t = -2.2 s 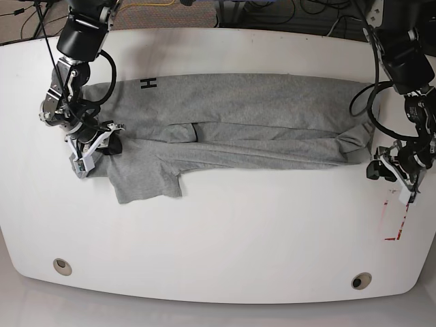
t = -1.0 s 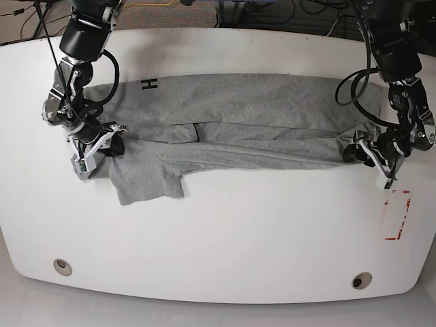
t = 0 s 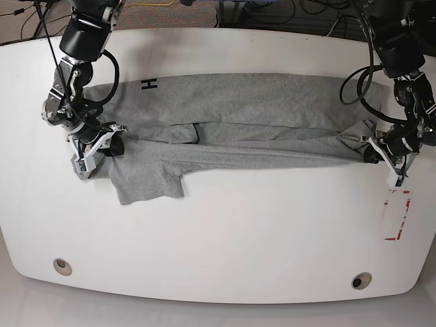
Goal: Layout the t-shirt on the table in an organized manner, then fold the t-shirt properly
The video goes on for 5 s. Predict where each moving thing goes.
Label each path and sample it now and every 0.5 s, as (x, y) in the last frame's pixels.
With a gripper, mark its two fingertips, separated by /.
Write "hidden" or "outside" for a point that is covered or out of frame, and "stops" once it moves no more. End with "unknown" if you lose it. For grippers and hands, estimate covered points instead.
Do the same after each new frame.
robot's left gripper: (367, 164)/(367, 164) (375, 181)/(374, 180) (380, 171)/(379, 171) (395, 144)/(394, 144) (387, 120)/(386, 120) (389, 126)/(370, 117) (399, 155)/(378, 146) (362, 137)/(344, 132) (363, 139)/(351, 136) stops
robot's right gripper: (121, 153)/(115, 153) (121, 153)/(115, 153) (121, 153)/(115, 153) (122, 153)/(116, 154) (122, 153)/(117, 153) (125, 153)/(115, 154) (125, 153)/(115, 154) (126, 153)/(115, 154) (123, 156)/(107, 159) (133, 197)/(102, 198) (129, 200)/(102, 195)

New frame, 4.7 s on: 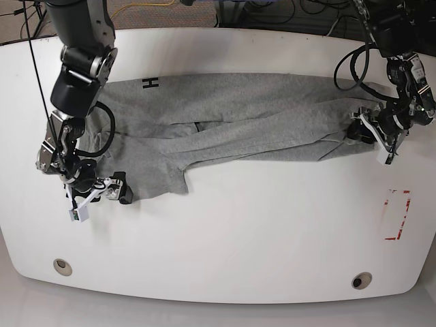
robot's right gripper: (129, 205)/(100, 202) (137, 198)/(110, 195) (144, 197)/(121, 194) (152, 193)/(131, 194) (145, 191)/(137, 191) (138, 187)/(138, 187) (147, 188)/(146, 188) (156, 153)/(155, 153) (156, 117)/(151, 121) (152, 110)/(136, 123) (146, 154)/(128, 162)

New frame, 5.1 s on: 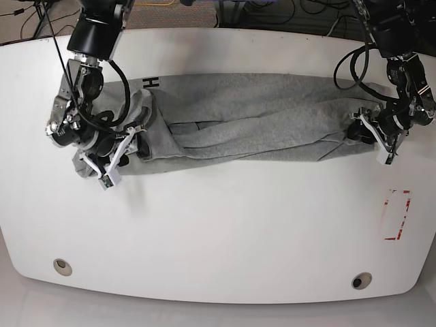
robot's right gripper: (146, 157)/(129, 164) (170, 153)/(154, 159) (175, 139)/(174, 140) (180, 136)/(178, 137) (188, 112)/(179, 118) (175, 123)/(165, 129) (155, 140)/(146, 143) (170, 104)/(161, 110) (158, 120)/(148, 127) (142, 144)/(132, 148) (143, 113)/(133, 118)

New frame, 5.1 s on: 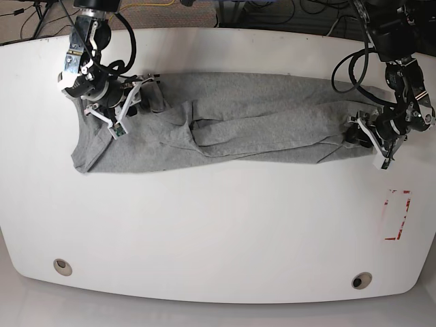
robot's left gripper: (360, 143)/(348, 140) (360, 143)/(348, 140) (361, 145)/(348, 142) (360, 145)/(348, 142) (360, 145)/(348, 142) (362, 145)/(350, 142) (366, 153)/(365, 153) (389, 143)/(376, 142) (391, 133)/(376, 132) (379, 124)/(366, 125) (364, 127)/(352, 127)
robot's right gripper: (146, 109)/(136, 114) (179, 87)/(169, 95) (149, 121)/(139, 127) (165, 125)/(155, 130) (132, 142)/(121, 146) (120, 143)/(114, 145) (121, 142)/(121, 142) stops

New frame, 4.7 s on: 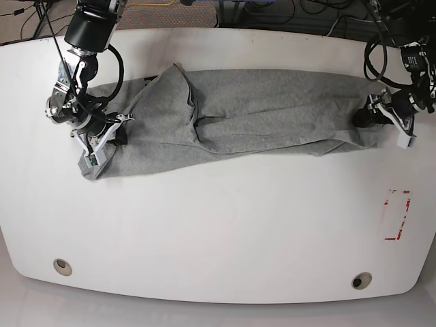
grey t-shirt: (223, 117) (223, 116) (212, 118) (197, 121) (188, 121) (186, 121) (185, 121) (185, 121) (186, 121) (186, 122) (189, 125)
robot's left gripper: (371, 127)/(357, 127) (359, 124)/(357, 124) (336, 139)/(333, 137) (271, 139)/(269, 137) (244, 134)/(241, 131) (240, 142)/(230, 132) (234, 163)/(220, 146) (287, 159)/(275, 150) (290, 136)/(287, 134) (290, 129)/(288, 127) (296, 140)/(294, 139)
robot's right gripper: (123, 143)/(123, 143) (123, 143)/(123, 143) (123, 143)/(123, 143) (124, 143)/(123, 143) (123, 143)/(123, 143) (123, 143)/(123, 143) (124, 143)/(123, 143) (124, 143)/(123, 143) (124, 143)/(124, 143) (123, 144)/(122, 144) (105, 165)/(81, 169)

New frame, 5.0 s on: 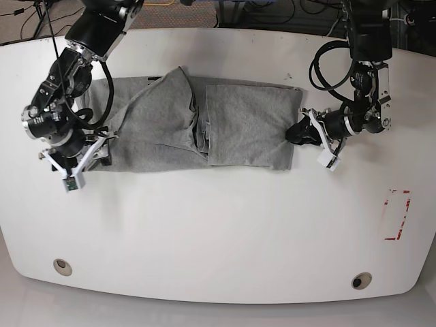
grey t-shirt: (189, 125) (198, 128) (207, 131) (212, 132) (213, 132) (213, 135) (219, 144) (233, 148) (241, 148) (244, 147) (245, 146)
robot's left gripper: (295, 139)/(293, 138) (318, 149)/(315, 148) (323, 149)/(320, 148) (323, 149)/(320, 148) (323, 149)/(320, 148) (322, 148)/(320, 147) (312, 147)/(310, 146) (301, 148)/(299, 146) (292, 147)/(289, 145) stops
robot's right gripper: (107, 166)/(85, 170) (91, 155)/(69, 148) (107, 139)/(90, 130) (136, 146)/(118, 139) (158, 143)/(151, 141) (136, 151)/(134, 152) (167, 163)/(164, 164) (201, 176)/(199, 177) (242, 177)/(239, 179) (266, 150)/(254, 162) (276, 140)/(251, 165)

